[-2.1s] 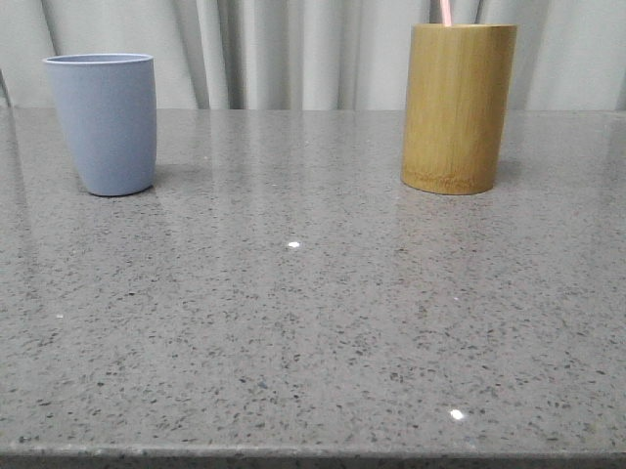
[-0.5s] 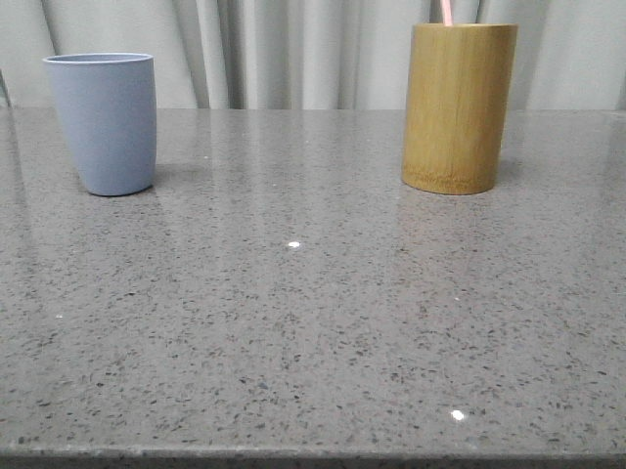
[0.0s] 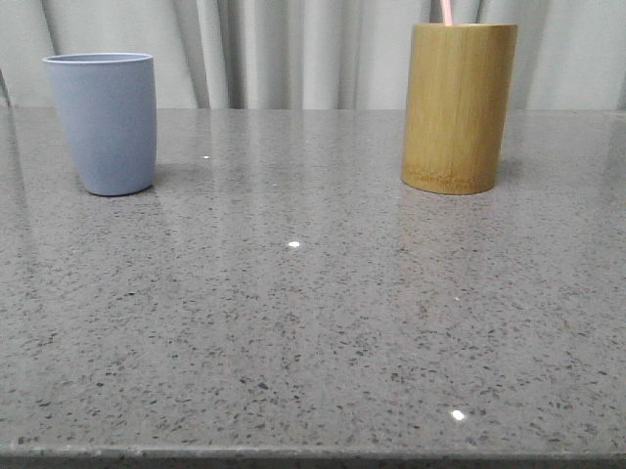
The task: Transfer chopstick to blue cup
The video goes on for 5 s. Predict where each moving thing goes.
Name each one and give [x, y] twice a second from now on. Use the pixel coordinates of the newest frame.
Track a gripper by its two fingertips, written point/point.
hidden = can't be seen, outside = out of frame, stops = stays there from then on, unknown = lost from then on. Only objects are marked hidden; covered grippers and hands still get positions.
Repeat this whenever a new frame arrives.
blue plastic cup: [106, 123] [106, 123] [106, 123] [106, 123] [106, 123] [107, 123] [111, 121] [145, 107] [197, 101] [252, 112] [273, 117]
left black gripper: outside outside outside outside outside [37, 69]/[80, 64] [57, 101]/[74, 94] [86, 87]/[101, 80] [142, 81]/[158, 74] [203, 95]/[218, 88] [216, 74]/[254, 68]

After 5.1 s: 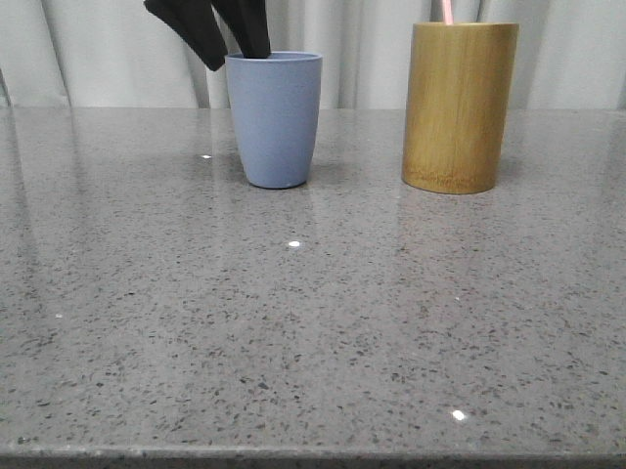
pink chopstick: [455, 70] [455, 70] [455, 70] [455, 70] [455, 70] [455, 70] [455, 70] [455, 70] [455, 70] [458, 57] [462, 41]

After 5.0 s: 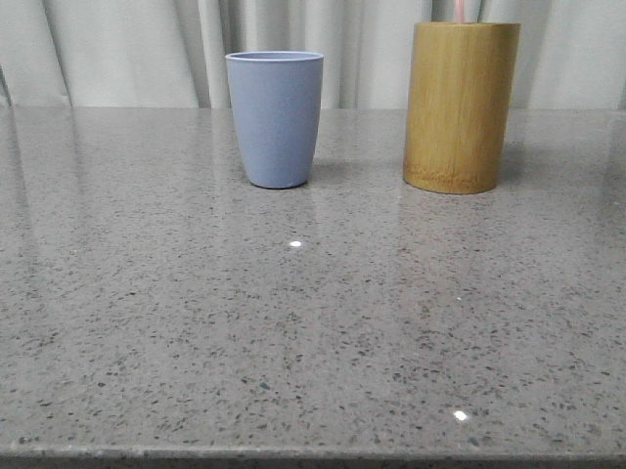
pink chopstick: [462, 41] hidden hidden hidden hidden [259, 63] [253, 70] stops

